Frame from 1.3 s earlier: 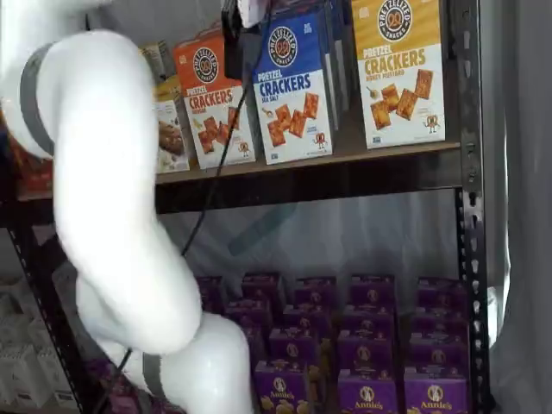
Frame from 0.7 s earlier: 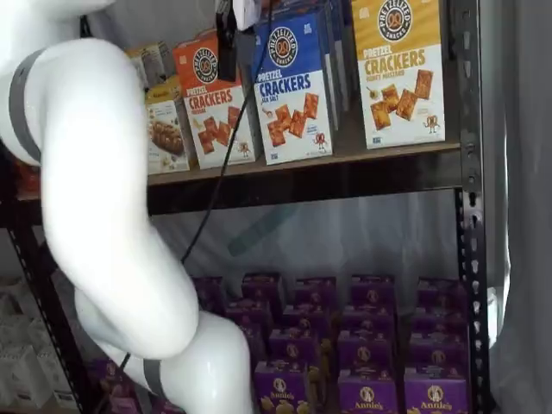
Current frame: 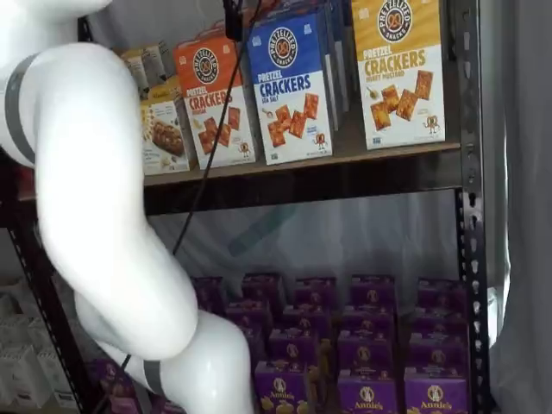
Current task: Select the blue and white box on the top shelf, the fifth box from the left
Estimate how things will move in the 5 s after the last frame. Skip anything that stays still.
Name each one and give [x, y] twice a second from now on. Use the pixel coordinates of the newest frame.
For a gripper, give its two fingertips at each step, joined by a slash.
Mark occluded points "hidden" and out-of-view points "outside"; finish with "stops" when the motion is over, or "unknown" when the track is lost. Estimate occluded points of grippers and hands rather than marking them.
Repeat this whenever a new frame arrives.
robot gripper: [234, 41]/[243, 38] [244, 43]/[255, 39] [254, 46]/[266, 41] [265, 48]/[278, 42] [269, 50]/[280, 44] [272, 53]/[282, 48] [274, 57]/[282, 52] [276, 61]/[282, 57] stops

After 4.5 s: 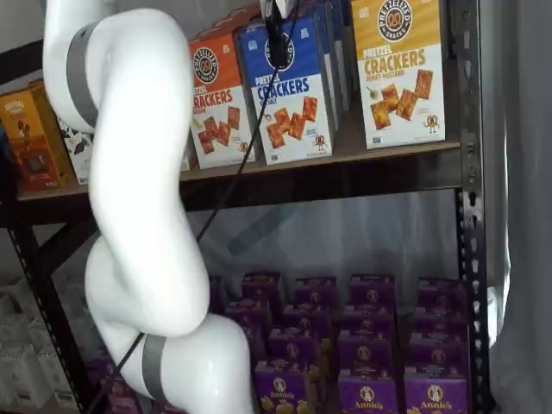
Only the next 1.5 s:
blue and white cracker box: [289, 90] [288, 88] [280, 91] [273, 101]
robot gripper: [279, 66]/[283, 61] [279, 64]/[283, 59] [271, 65]/[276, 60] [263, 73]/[268, 68]

